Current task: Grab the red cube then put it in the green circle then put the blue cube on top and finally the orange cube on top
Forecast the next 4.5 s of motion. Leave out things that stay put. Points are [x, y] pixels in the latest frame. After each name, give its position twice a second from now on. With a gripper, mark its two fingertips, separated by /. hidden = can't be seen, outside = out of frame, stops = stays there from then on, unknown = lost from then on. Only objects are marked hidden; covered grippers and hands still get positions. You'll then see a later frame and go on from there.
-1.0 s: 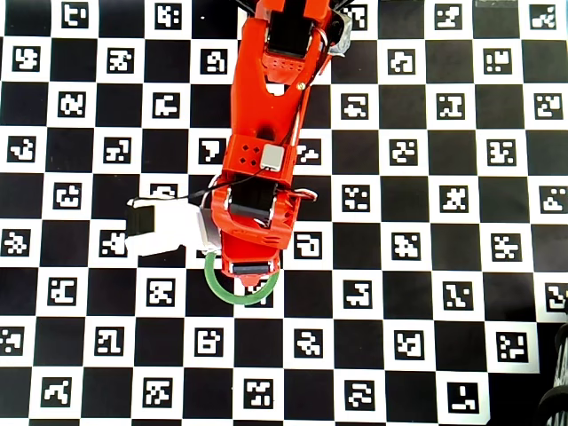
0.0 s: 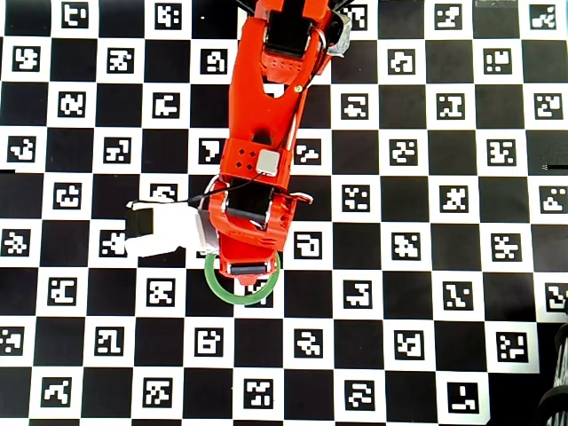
red robot gripper: [245, 271]/[247, 248] [243, 271]/[245, 247] [243, 271]/[245, 247] [244, 293]/[246, 244] [258, 259]/[261, 226] [272, 220]/[268, 210] [281, 197]/[274, 193] [292, 173]/[284, 169] [301, 153]/[293, 150] [304, 153]/[296, 149]

